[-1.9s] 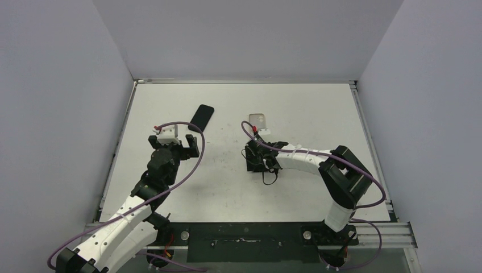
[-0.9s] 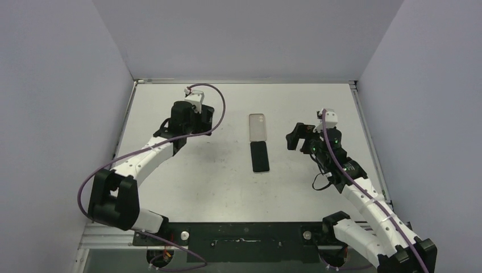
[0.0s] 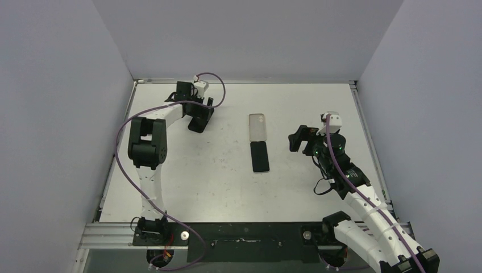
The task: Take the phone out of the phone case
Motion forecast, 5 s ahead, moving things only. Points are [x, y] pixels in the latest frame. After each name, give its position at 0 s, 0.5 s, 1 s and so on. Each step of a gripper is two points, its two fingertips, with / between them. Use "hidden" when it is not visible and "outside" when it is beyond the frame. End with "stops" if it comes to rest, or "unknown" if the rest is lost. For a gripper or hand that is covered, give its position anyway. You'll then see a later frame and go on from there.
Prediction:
black smartphone: [201, 118] [201, 118] [200, 121] [202, 136] [204, 150] [210, 152] [214, 152] [216, 149] [231, 136] [237, 128] [236, 128]
black phone case: [201, 118] [201, 118] [200, 121] [202, 136] [204, 150] [210, 152] [214, 152] [216, 149] [231, 136] [237, 128] [236, 128]
robot's left gripper: [193, 111]/[210, 116] [195, 111]/[211, 117] [197, 114]/[208, 118] [198, 136]/[211, 135] [197, 145]/[210, 140] [202, 149]/[211, 140] [207, 150]/[215, 140] [207, 147]/[216, 139] [202, 130]/[214, 126] [221, 125]/[227, 126] [233, 121]/[235, 121]
robot's right gripper: [290, 136]/[313, 137] [289, 136]/[312, 137] [287, 137]/[308, 138] [269, 144]/[289, 142] [250, 150]/[268, 146] [225, 164]/[241, 159] [215, 159]/[226, 155] [219, 158]/[221, 157] [235, 144]/[237, 144] [240, 138]/[241, 137] [239, 138]/[239, 137]

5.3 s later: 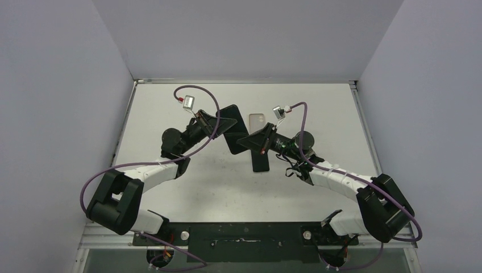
black smartphone: [235, 130] [235, 127] [235, 123] [234, 120] [232, 123] [230, 126] [224, 128] [224, 132] stops
black phone case: [235, 130] [235, 127] [235, 123] [234, 120] [232, 123] [230, 126] [224, 128] [224, 132] stops
robot's left gripper: [236, 120]/[236, 120] [236, 118]/[236, 118] [233, 111]/[233, 111] [233, 111]/[233, 111] [231, 115]/[230, 113] [230, 119]/[230, 117] [220, 118]/[220, 117] [227, 122]/[228, 122] [229, 124]/[230, 124] stops
robot's right gripper: [237, 140]/[238, 140] [238, 139]/[240, 137] [239, 143]/[243, 138] [238, 143]/[241, 139] [238, 142]/[239, 141] [236, 147]/[237, 144] [238, 157]/[243, 147] [238, 155]/[240, 144] [235, 156]/[235, 148] stops

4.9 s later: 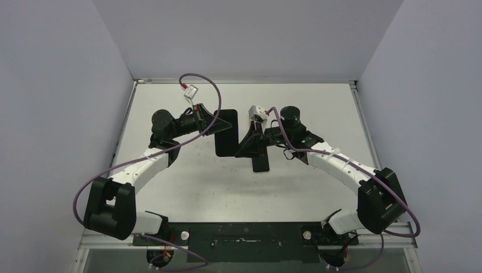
black smartphone: [227, 133] [227, 132] [227, 135] [225, 132] [222, 124] [222, 124] [224, 124] [224, 121] [227, 122] [225, 118] [222, 119]
black phone case: [227, 133] [227, 132] [227, 135] [225, 132] [222, 124] [222, 124] [224, 124] [224, 121] [227, 122] [225, 118] [222, 119]
robot's left gripper: [232, 124]/[232, 124] [233, 123]/[232, 123] [233, 125]/[233, 125] [230, 123]/[230, 123] [221, 113]/[221, 112] [221, 114]/[222, 113] [224, 114]/[224, 113] [224, 110]/[224, 109] [230, 112]/[229, 111] [228, 109]/[228, 108] [225, 117]/[226, 117]
robot's right gripper: [235, 154]/[234, 151] [235, 154]/[234, 150] [234, 152]/[233, 148] [239, 155]/[241, 144] [245, 146]/[254, 135] [240, 135]/[247, 133] [238, 135]/[243, 135] [238, 132]/[241, 133] [236, 133]/[239, 133] [233, 129]/[233, 129] [230, 128]/[230, 129]

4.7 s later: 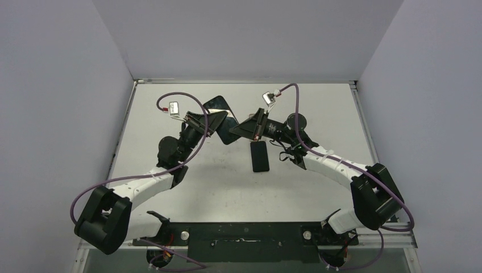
black smartphone: [222, 120] [223, 118] [223, 114] [223, 111] [225, 109] [226, 109] [226, 118] [238, 120] [263, 117] [276, 116] [276, 116]
black phone case: [222, 120] [223, 118] [223, 114] [223, 111] [225, 109] [226, 109] [220, 100] [217, 97] [232, 117] [239, 128] [238, 129]
robot's left gripper: [226, 111]/[226, 111] [220, 118]/[221, 118] [214, 124]/[216, 124] [218, 132]/[221, 132] [222, 131]/[225, 131] [227, 120]/[227, 121] [224, 119]/[225, 118] [217, 109]/[218, 108] [229, 128]/[230, 128] [234, 137]/[235, 136] [229, 134]/[235, 131]
robot's right gripper: [230, 129]/[230, 129] [230, 127]/[231, 128] [230, 123]/[230, 123] [230, 121]/[230, 121] [230, 119]/[231, 120] [231, 119]/[231, 119] [234, 124]/[235, 124] [242, 129]/[243, 129] [273, 124]/[274, 125] [278, 125]/[279, 126] [279, 125]/[280, 126]

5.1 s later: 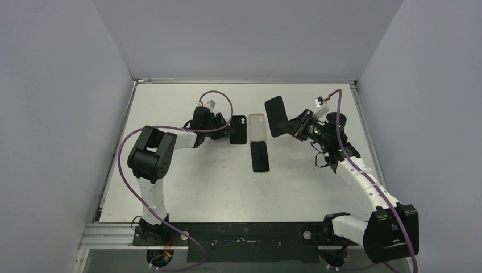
black smartphone: [276, 116] [276, 116] [276, 117] [276, 117] [276, 117] [276, 117] [266, 131] [249, 144] [247, 149] [246, 156] [246, 156]
robot's left gripper: [228, 134]/[233, 132] [230, 135]/[231, 135] [231, 136]/[231, 136] [231, 136]/[231, 136] [232, 135]/[233, 135] [233, 134]/[234, 134] [224, 133]/[234, 132] [203, 135]/[221, 127] [212, 149]/[229, 138] [217, 154]/[233, 142] [223, 155]/[239, 142]
robot's right gripper: [279, 125]/[280, 126] [279, 125]/[280, 126] [278, 126]/[279, 126] [278, 126]/[279, 126] [278, 126]/[279, 126] [278, 126]/[279, 126] [269, 139]/[271, 139] [252, 151]/[253, 152] [250, 156]/[251, 156] [249, 163]/[251, 163] [248, 165]/[250, 165]

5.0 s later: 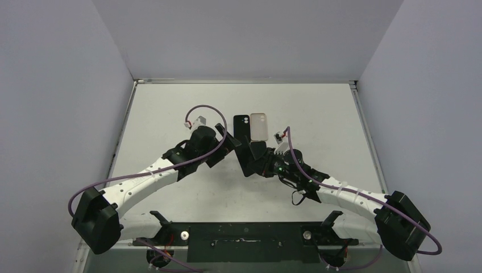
black smartphone: [246, 156] [243, 158] [243, 159] [239, 162] [237, 162] [240, 159] [241, 158] [241, 158] [242, 158] [244, 158] [246, 157]
robot's left gripper: [223, 156]/[240, 143] [231, 156]/[248, 144] [233, 157]/[247, 146] [229, 157]/[243, 150] [229, 156]/[244, 154] [233, 153]/[248, 152] [232, 152]/[250, 152] [227, 160]/[242, 156] [230, 164]/[236, 162] [236, 160]/[241, 158] [229, 157]/[240, 152]
robot's right gripper: [248, 165]/[250, 165] [246, 166]/[248, 166] [246, 167]/[248, 167] [243, 164]/[254, 163] [269, 150]/[286, 151] [281, 152]/[300, 155] [281, 153]/[301, 156] [278, 155]/[296, 157] [275, 156]/[291, 158] [271, 159]/[286, 161] [272, 156]/[289, 158]

